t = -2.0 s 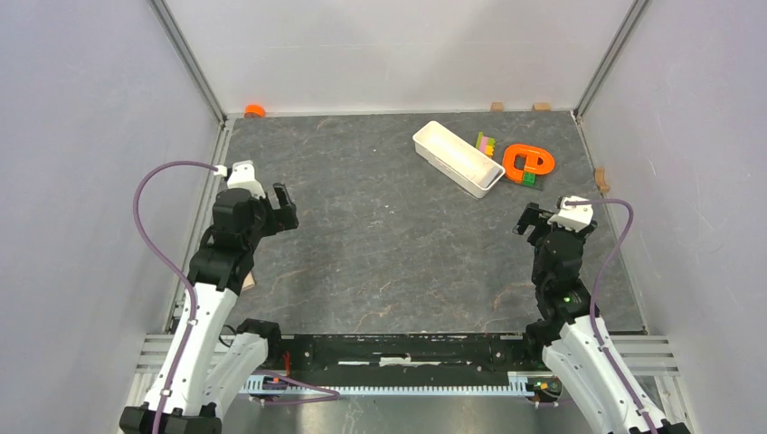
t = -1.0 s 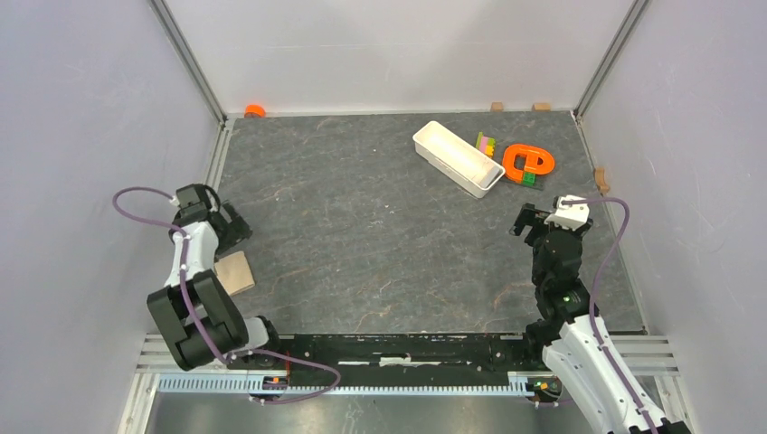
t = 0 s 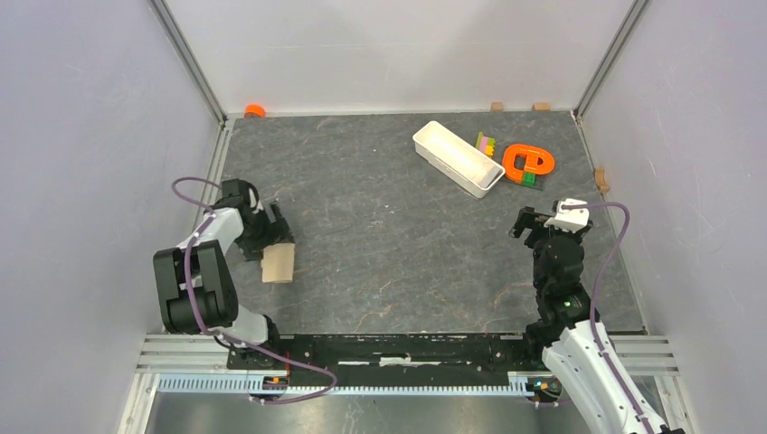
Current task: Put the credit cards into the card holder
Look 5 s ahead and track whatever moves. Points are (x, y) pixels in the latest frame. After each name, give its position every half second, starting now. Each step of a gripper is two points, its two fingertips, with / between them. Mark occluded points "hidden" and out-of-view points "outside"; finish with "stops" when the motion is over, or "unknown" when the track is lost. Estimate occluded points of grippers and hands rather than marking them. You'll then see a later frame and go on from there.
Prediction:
tan card holder with blue sleeves: (278, 263) (309, 271) (312, 273) (331, 280) (371, 288) (386, 291) (389, 284) (392, 274) (380, 273) (377, 272) (386, 277)
robot's left gripper: (266, 256)/(292, 241) (305, 247)/(332, 240) (292, 257)/(322, 249) (315, 274)/(343, 265) (369, 287)/(395, 280) (362, 288)/(384, 283) (378, 290)/(383, 289) (381, 258)/(381, 258) (355, 260)/(355, 260) (381, 267)/(381, 267) (404, 277)/(429, 291)
robot's right gripper: (523, 209)/(559, 217) (502, 218)/(537, 219) (490, 223)/(523, 220) (488, 222)/(521, 219) (479, 226)/(508, 220) (435, 276)/(444, 274) (424, 296)/(432, 296) (427, 283)/(437, 281) (441, 275)/(456, 272) (449, 275)/(466, 272) (454, 267)/(476, 264)

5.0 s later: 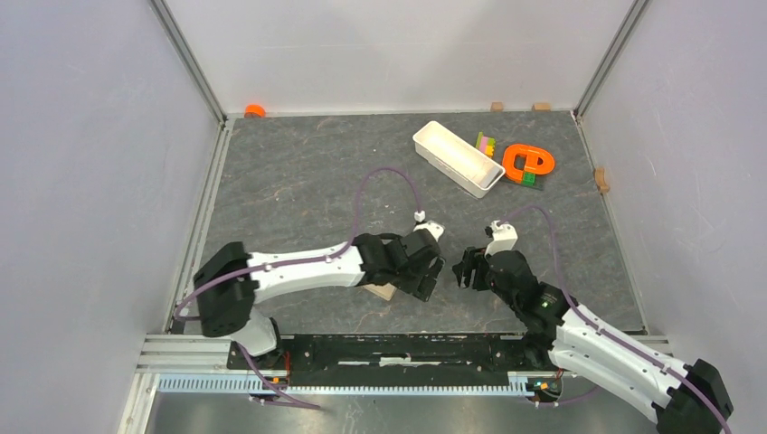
tan card holder with blue sleeves: (386, 277) (386, 277) (386, 277) (386, 277) (386, 277) (386, 277) (390, 280) (391, 281) (399, 282) (409, 283) (409, 282)
robot's left gripper: (404, 277)/(429, 290) (362, 268)/(386, 272) (362, 272)/(380, 276) (364, 273)/(377, 277) (370, 275)/(377, 277) (372, 275)/(378, 277) (368, 273)/(384, 279) (362, 272)/(380, 278) (391, 292)/(406, 299) (383, 290)/(403, 295) (380, 288)/(404, 292)
robot's right gripper: (454, 267)/(475, 264) (422, 282)/(435, 274) (395, 278)/(403, 267) (389, 274)/(395, 265) (386, 280)/(390, 273) (391, 290)/(391, 290) (405, 292)/(409, 284) (417, 298)/(433, 291) (416, 285)/(434, 279) (413, 285)/(433, 279) (428, 275)/(428, 275)

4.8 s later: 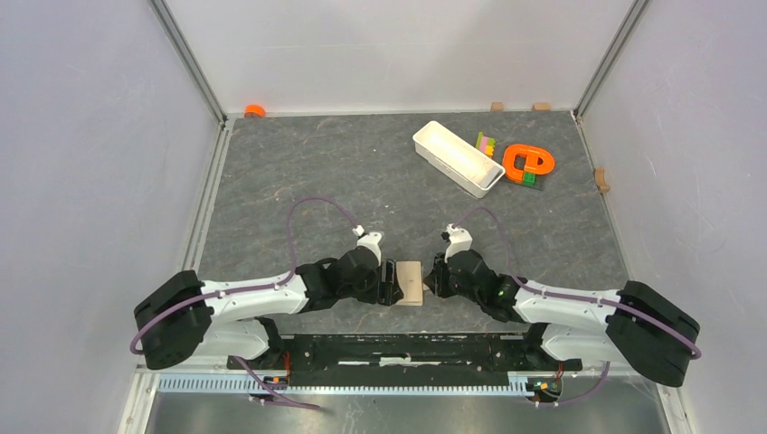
robot's left gripper: (381, 290)/(402, 294) (389, 278)/(415, 282) (392, 274)/(419, 279) (386, 274)/(410, 279) (364, 269)/(389, 271) (360, 258)/(384, 261) (400, 262)/(421, 268) (398, 276)/(421, 286) (391, 271)/(413, 280) (371, 265)/(394, 272) (343, 263)/(367, 267)
robot's right gripper: (425, 279)/(428, 278) (426, 272)/(426, 272) (425, 270)/(425, 270) (426, 271)/(426, 271) (432, 272)/(432, 272) (434, 274)/(434, 274) (434, 274)/(434, 274) (435, 275)/(435, 275) (437, 276)/(437, 276) stops

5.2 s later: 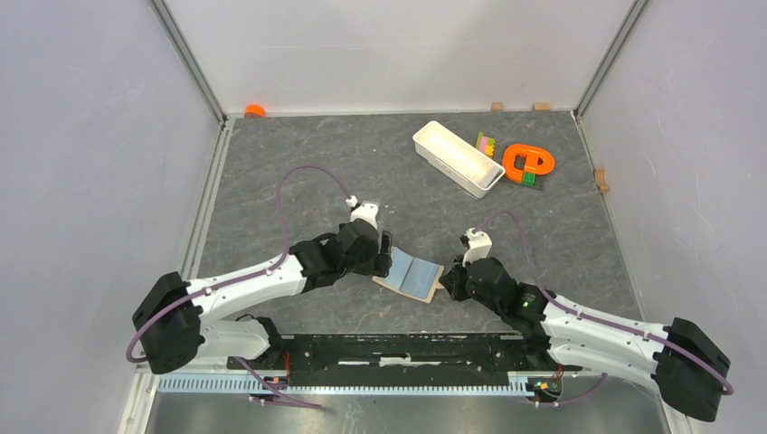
robot's left gripper: (364, 256)/(390, 261) (368, 259)/(394, 266) (373, 261)/(400, 265) (384, 265)/(399, 267) (395, 269)/(397, 269) stops
robot's right gripper: (441, 278)/(441, 278) (440, 272)/(462, 267) (469, 205)/(494, 205) (479, 183)/(497, 185) (480, 168)/(492, 171) (485, 167)/(498, 170) (486, 169)/(501, 175) stops

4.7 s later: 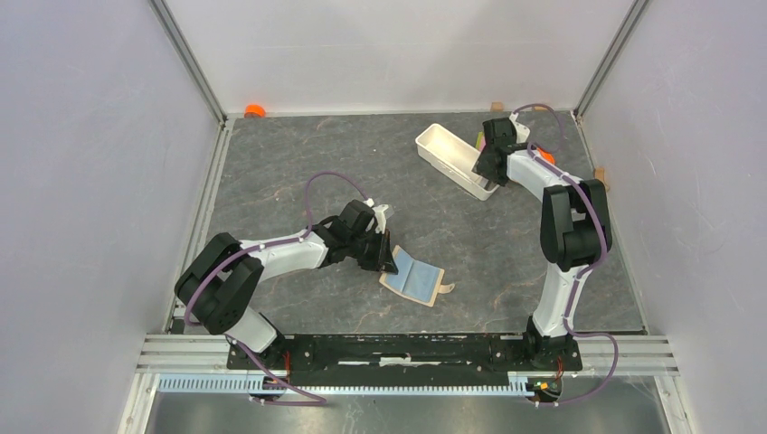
robot's right gripper: (484, 173)/(497, 179) (481, 170)/(496, 178) (482, 165)/(494, 172) (487, 167)/(490, 168) (489, 171)/(489, 171) (494, 163)/(494, 163) (490, 156)/(496, 159) (477, 169)/(492, 176) (473, 169)/(485, 175) (476, 167)/(484, 171) (484, 169)/(485, 169)

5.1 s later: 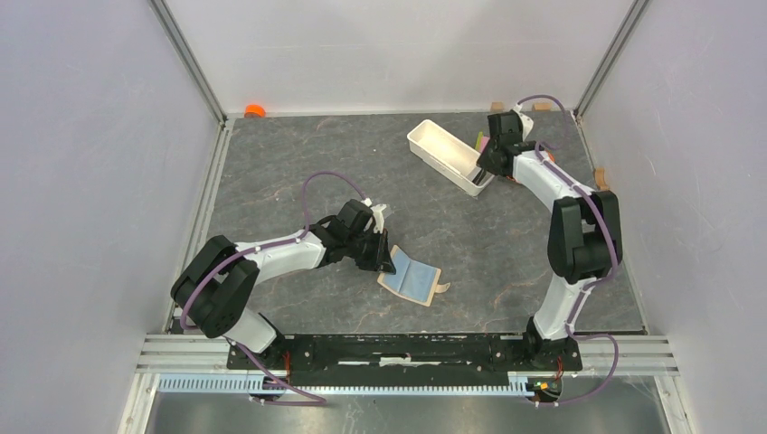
black credit card: (481, 174) (482, 169) (427, 253) (419, 284) (419, 289) (418, 286) (415, 284) stops
robot's left gripper: (394, 271)/(394, 271) (390, 279)/(390, 279) (392, 286)/(392, 286) (394, 286)/(394, 286) (394, 286)/(394, 286) (394, 286)/(394, 286) (394, 286)/(394, 286) (394, 287)/(394, 287) (384, 288)/(393, 286) (384, 290)/(387, 289) (386, 291)/(388, 291)
robot's right gripper: (487, 165)/(487, 165) (486, 165)/(486, 165) (429, 256)/(429, 256) (422, 281)/(422, 281) (423, 289)/(423, 289) (423, 288)/(423, 288) (420, 283)/(420, 283) (414, 285)/(414, 285) (410, 283)/(414, 285) (409, 278)/(422, 279) (408, 282)/(422, 281)

